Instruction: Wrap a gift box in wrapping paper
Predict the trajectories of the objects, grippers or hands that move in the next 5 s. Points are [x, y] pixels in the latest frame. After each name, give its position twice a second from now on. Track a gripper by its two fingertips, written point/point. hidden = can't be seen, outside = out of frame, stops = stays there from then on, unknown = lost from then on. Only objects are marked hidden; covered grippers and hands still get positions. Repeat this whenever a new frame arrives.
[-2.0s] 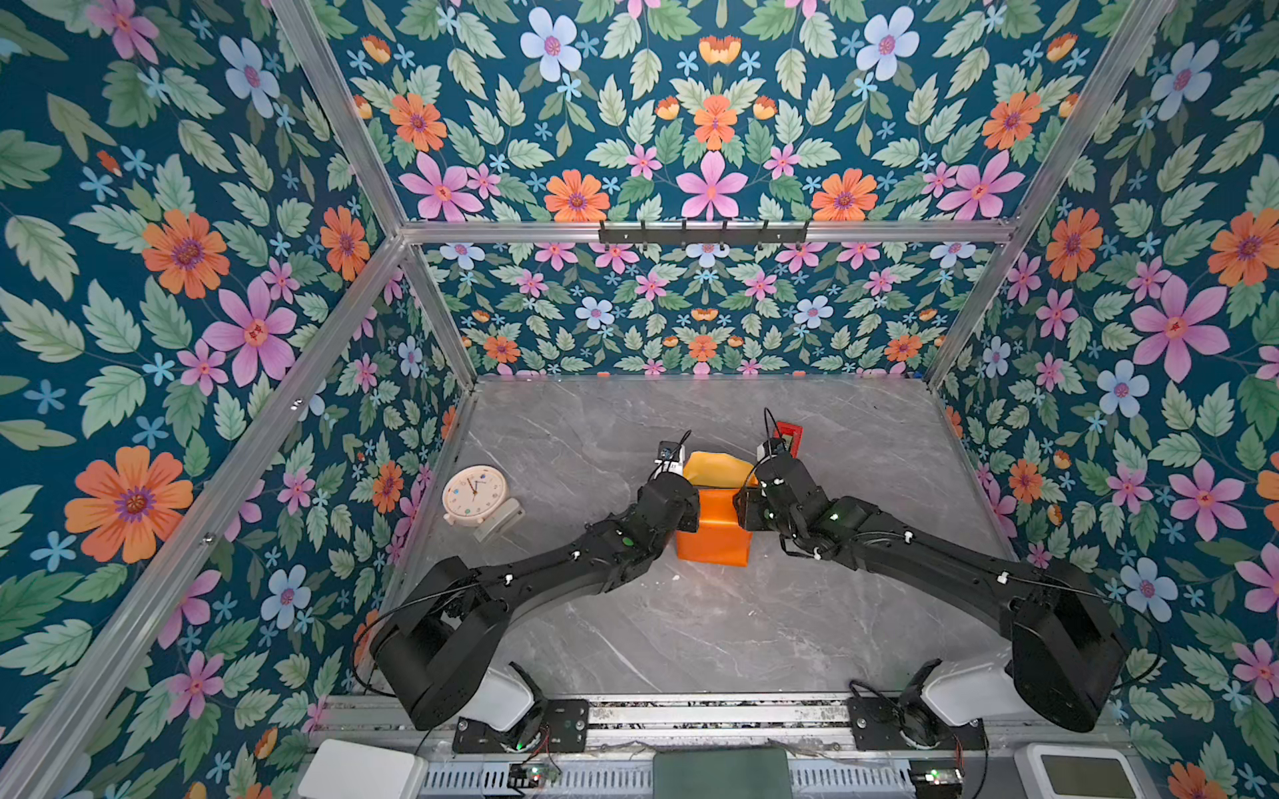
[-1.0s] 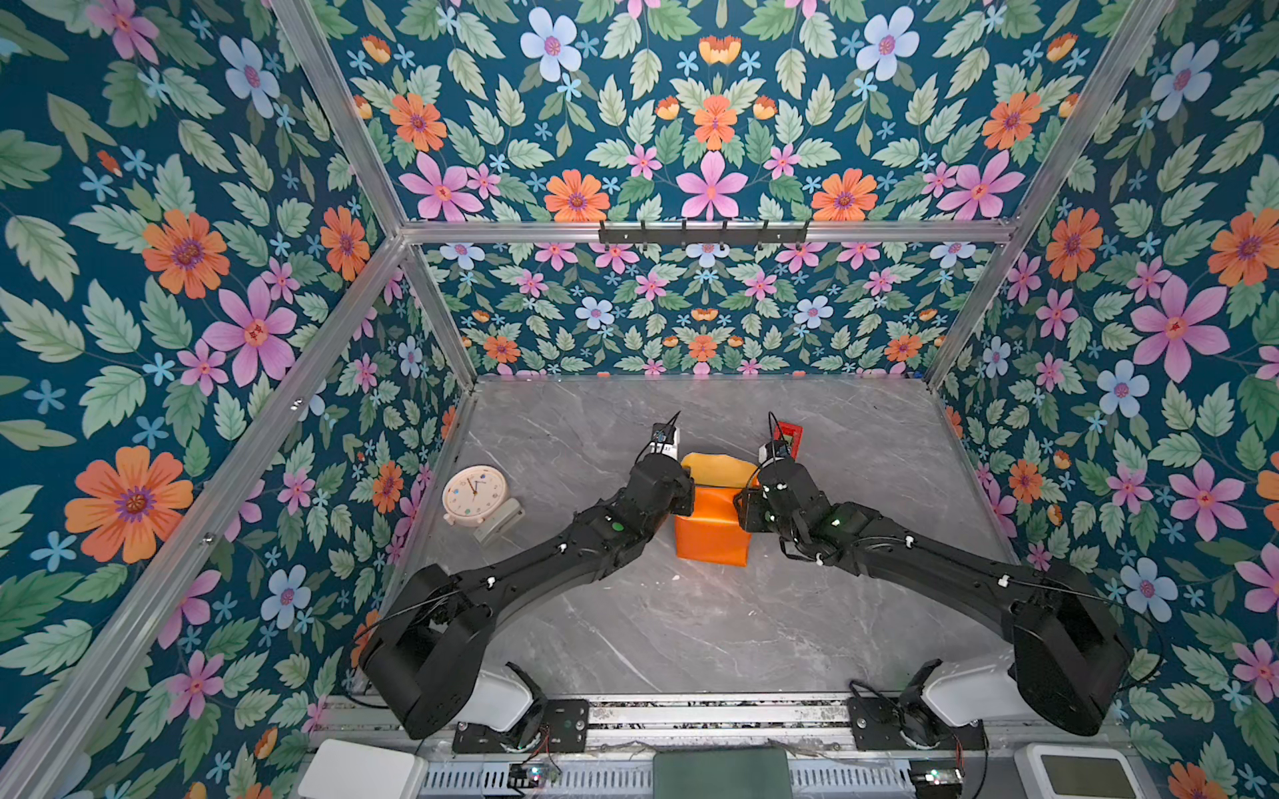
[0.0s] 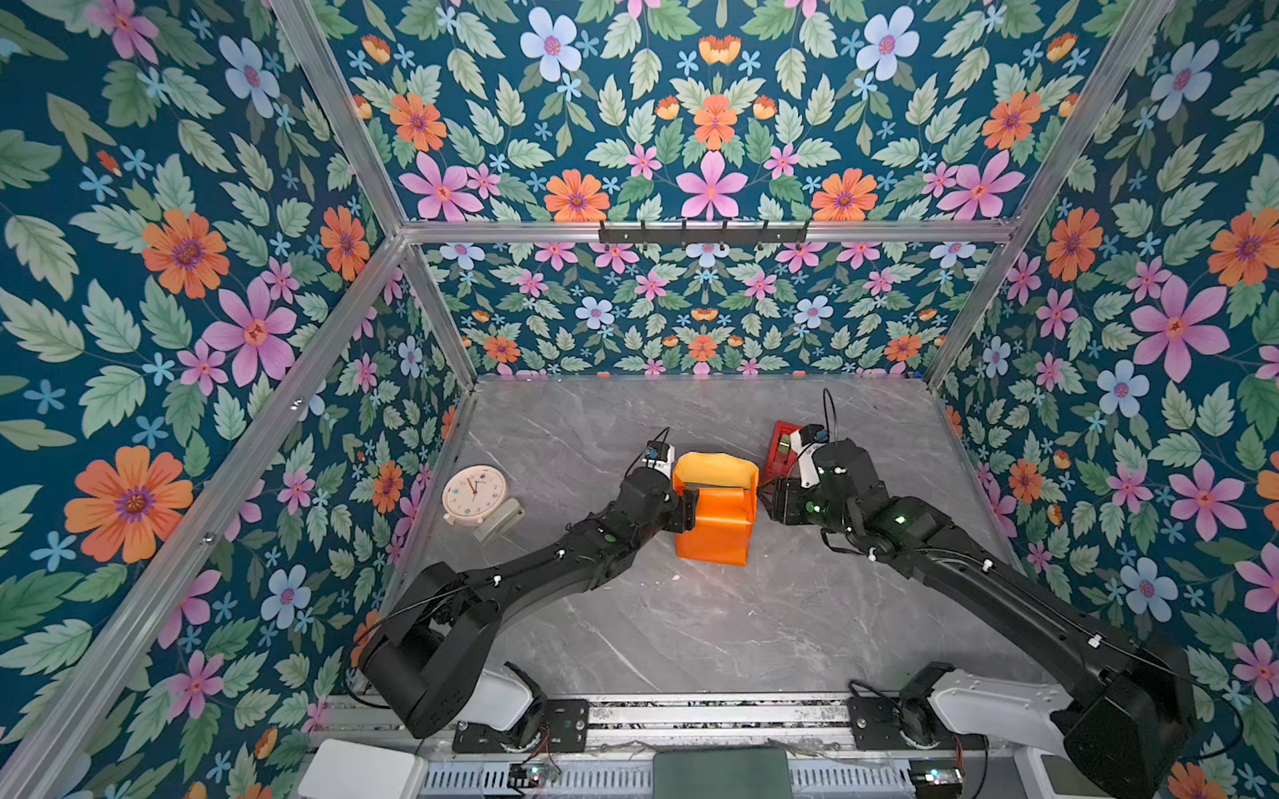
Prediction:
robot's left gripper: [662, 487]/[696, 493] [662, 487]/[696, 493] [663, 487]/[697, 493] [664, 487]/[698, 493] [667, 486]/[700, 492] [665, 486]/[702, 491] [632, 474]/[670, 476] [645, 483]/[678, 483] [655, 484]/[688, 485] stops
robot's right gripper: [758, 491]/[784, 491] [758, 492]/[779, 494] [746, 489]/[765, 491] [737, 485]/[755, 487] stops

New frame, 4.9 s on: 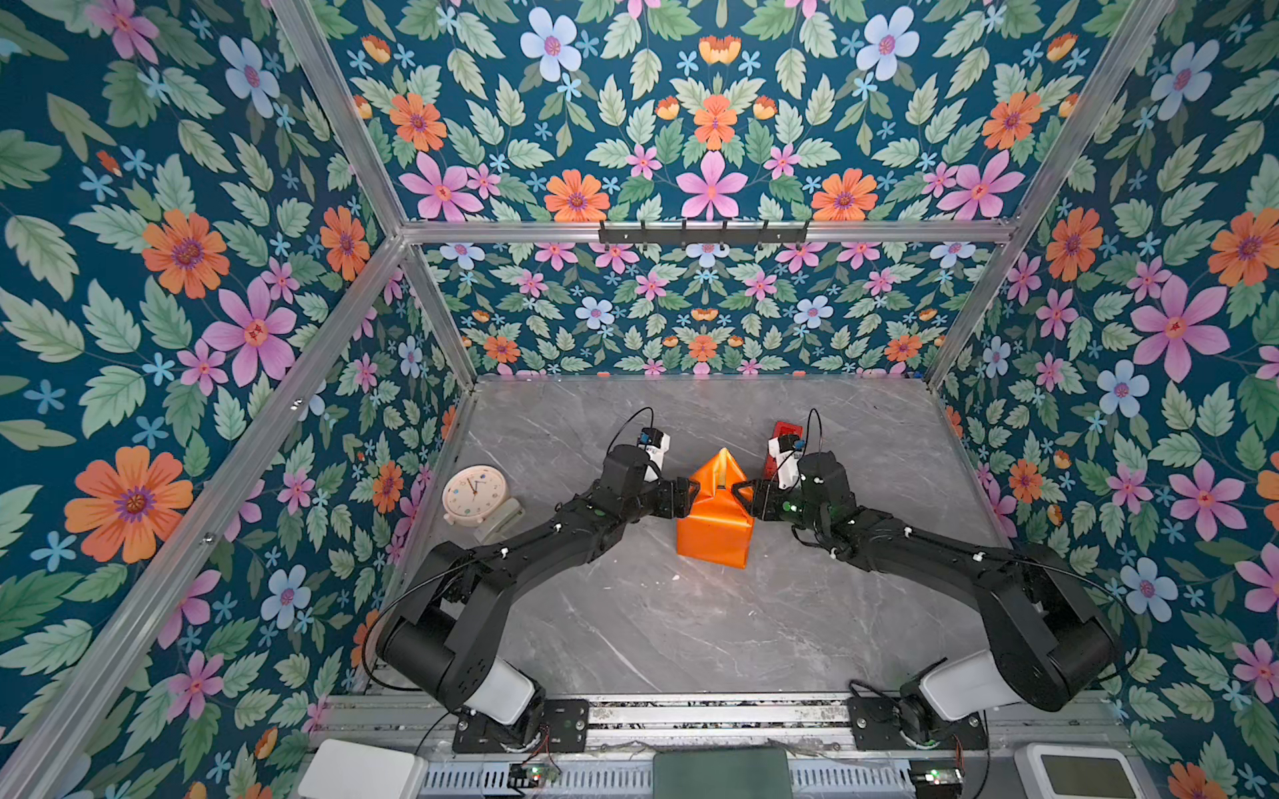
robot's left gripper: [663, 480]/[696, 485] [657, 481]/[691, 486] [652, 491]/[685, 496] [663, 492]/[693, 496] [673, 479]/[703, 484] [678, 471]/[707, 479] [686, 471]/[712, 481] [688, 468]/[715, 478] [689, 469]/[718, 481] [688, 466]/[716, 477] [677, 478]/[707, 489]

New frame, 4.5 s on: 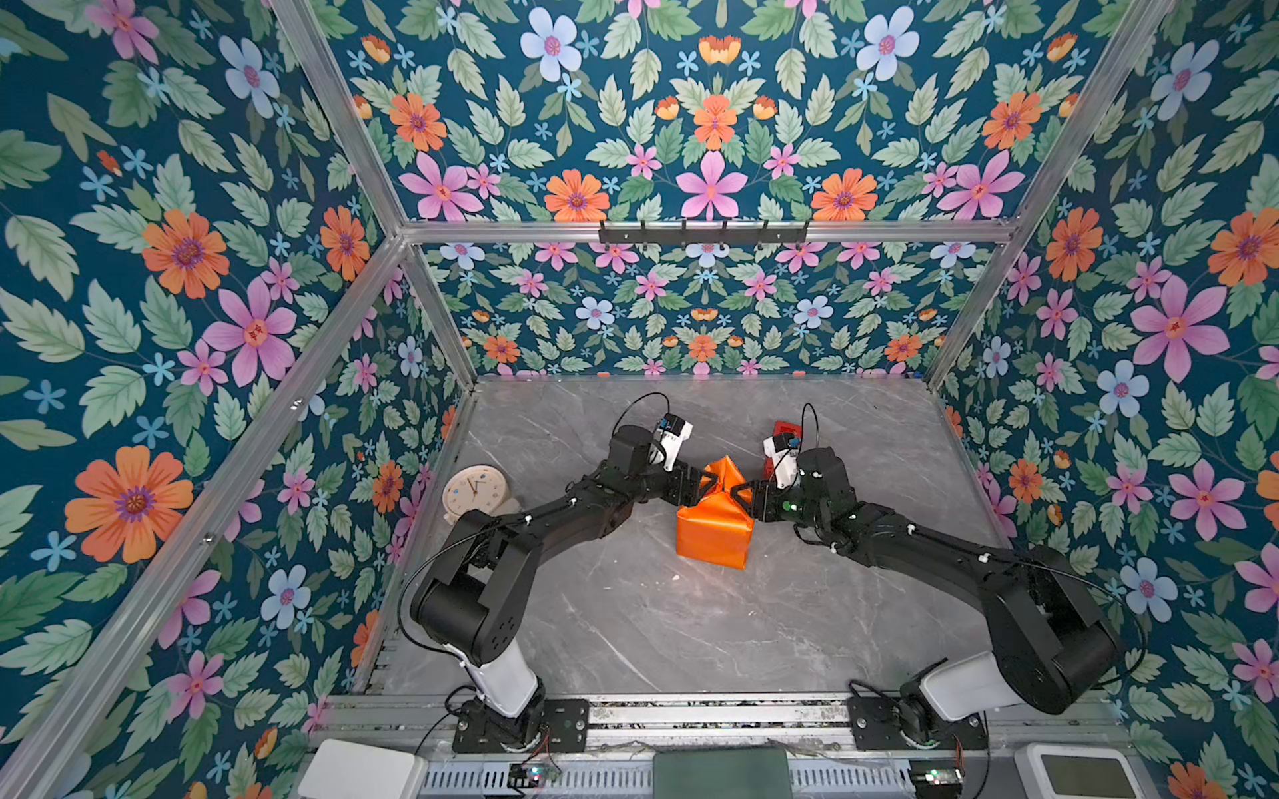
robot's left gripper: [688, 466]/[716, 477] [677, 478]/[707, 489] [674, 491]/[704, 499] [673, 479]/[705, 491] [677, 481]/[707, 495] [674, 480]/[704, 494] [673, 481]/[703, 494] [663, 480]/[695, 491] [660, 498]/[691, 508] [674, 482]/[702, 494] [697, 478]/[713, 493]

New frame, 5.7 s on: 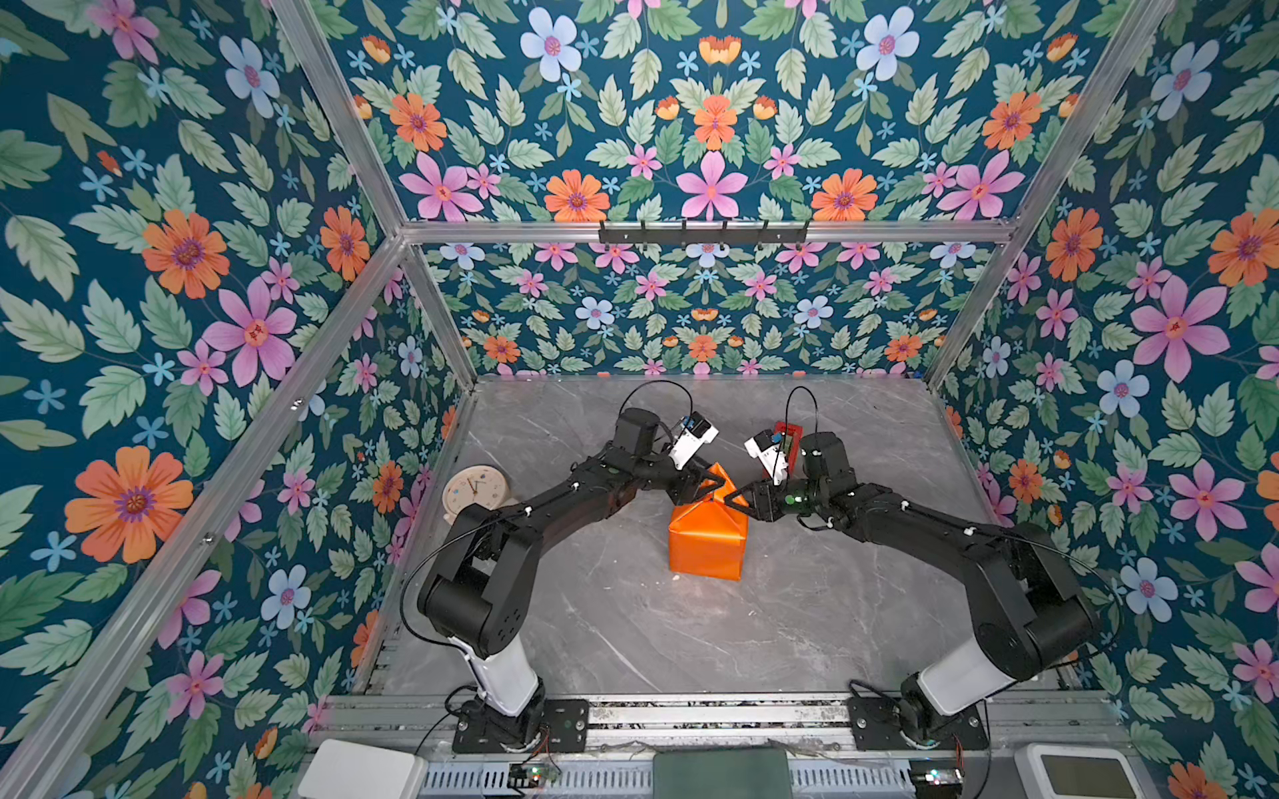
robot's left gripper: [714, 467]/[724, 480] [721, 465]/[727, 474] [721, 469]/[722, 471] [708, 468]/[709, 468] stops
robot's right gripper: [725, 500]/[732, 497] [726, 500]/[732, 497] [725, 497]/[732, 494] [725, 489]/[741, 486] [729, 505]/[748, 506] [729, 506]/[746, 509] [729, 505]/[747, 509] [721, 497]/[745, 496] [681, 517]/[686, 514] [678, 509]/[682, 507] [696, 518]/[700, 517]

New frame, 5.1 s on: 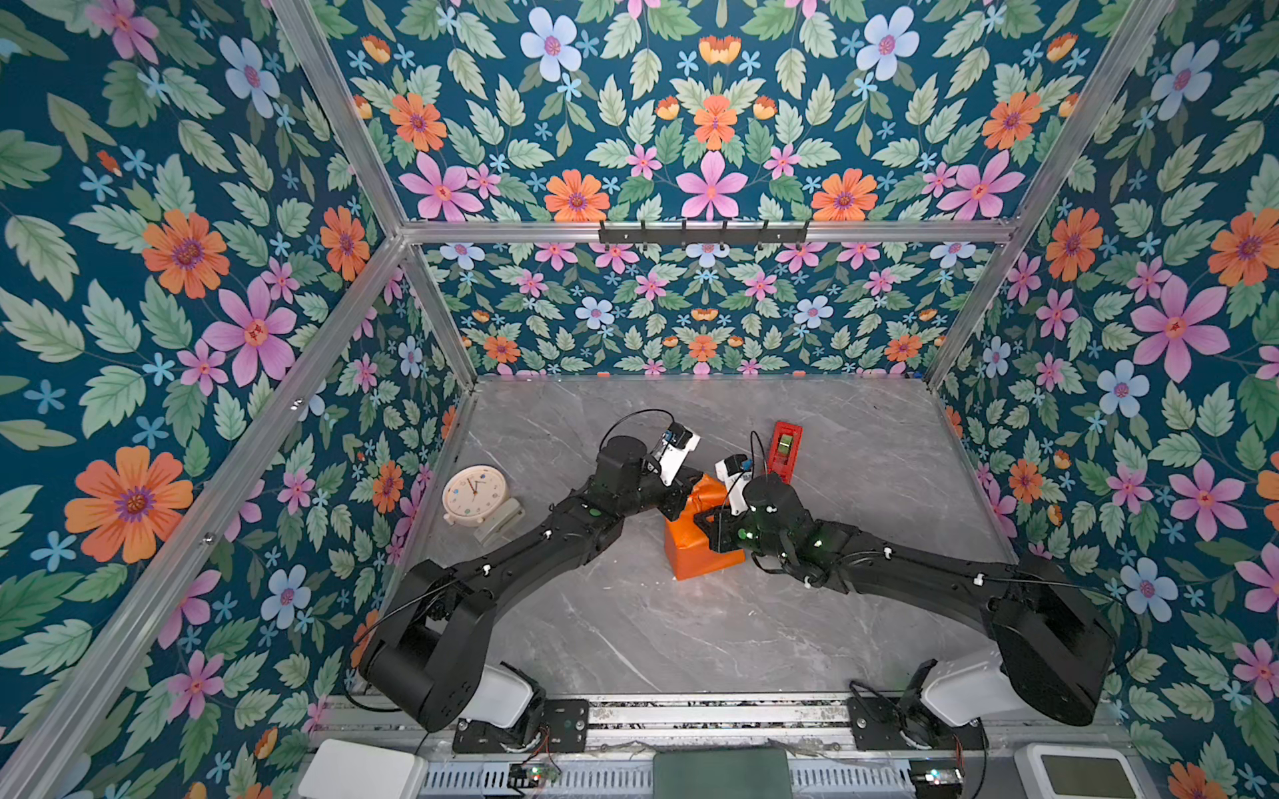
robot's left gripper: [702, 473]/[702, 473] [706, 486]/[707, 486] [712, 499]/[712, 500] [711, 501]/[711, 502] [712, 500]/[712, 500] [715, 508]/[716, 509] [716, 517]/[717, 518] [715, 519]/[718, 521] [715, 519]/[718, 522] [714, 518]/[723, 526] [698, 496]/[721, 513]
robot's right gripper: [696, 518]/[699, 517] [699, 517]/[701, 517] [701, 517]/[704, 517] [706, 518]/[711, 518] [716, 525]/[718, 525] [718, 524]/[718, 524] [720, 524]/[721, 524] [734, 506]/[736, 506] [716, 498]/[720, 498] [720, 508]/[723, 508] [721, 510]/[724, 511]

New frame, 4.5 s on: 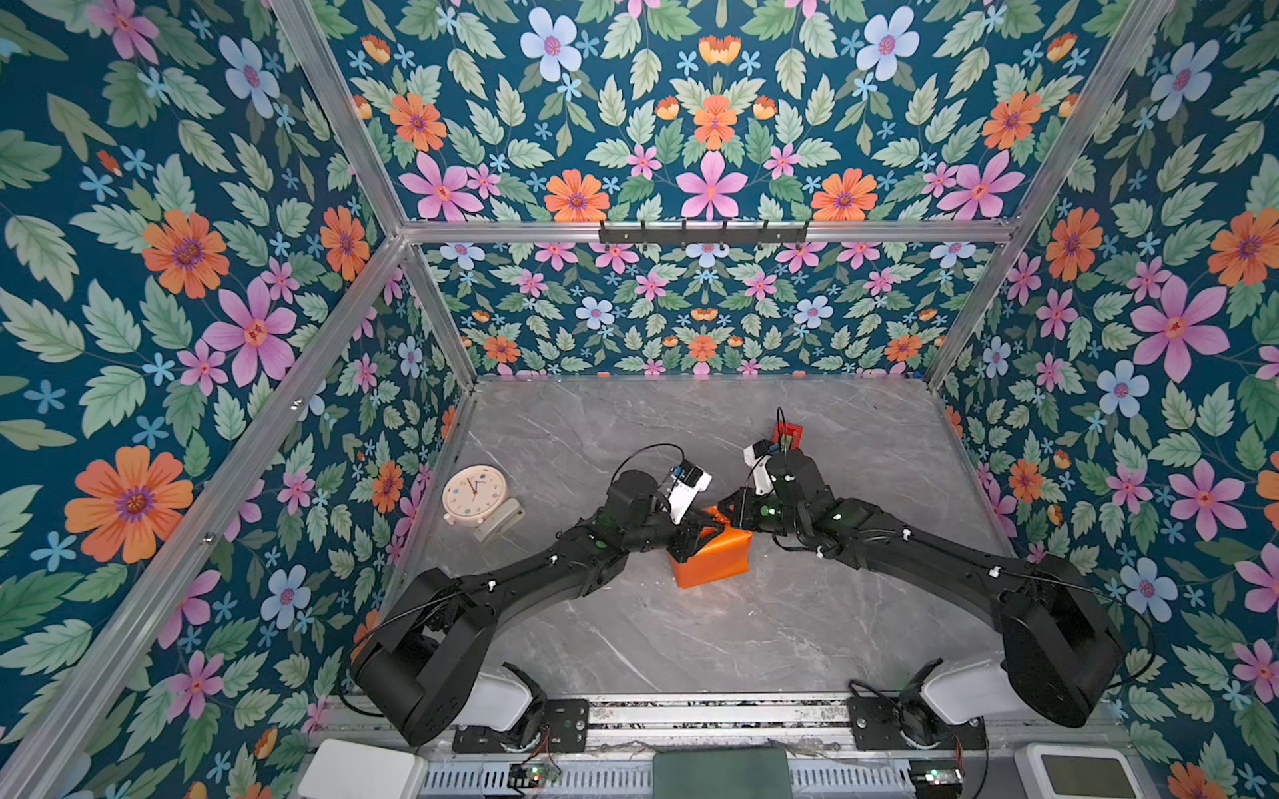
robot's left gripper: [714, 518]/[723, 526] [692, 492]/[718, 510] [668, 501]/[703, 510] [670, 510]/[704, 519] [669, 510]/[702, 520] [668, 508]/[702, 519] [665, 514]/[703, 521] [668, 523]/[705, 530] stops
robot's right gripper: [720, 508]/[723, 509] [721, 510]/[724, 510] [721, 510]/[724, 511] [722, 509]/[728, 511] [707, 518]/[713, 518] [710, 539]/[715, 539] [710, 539]/[714, 539] [709, 537]/[715, 537] [750, 492]/[760, 496] [788, 458]/[798, 467] [784, 454]/[792, 462]

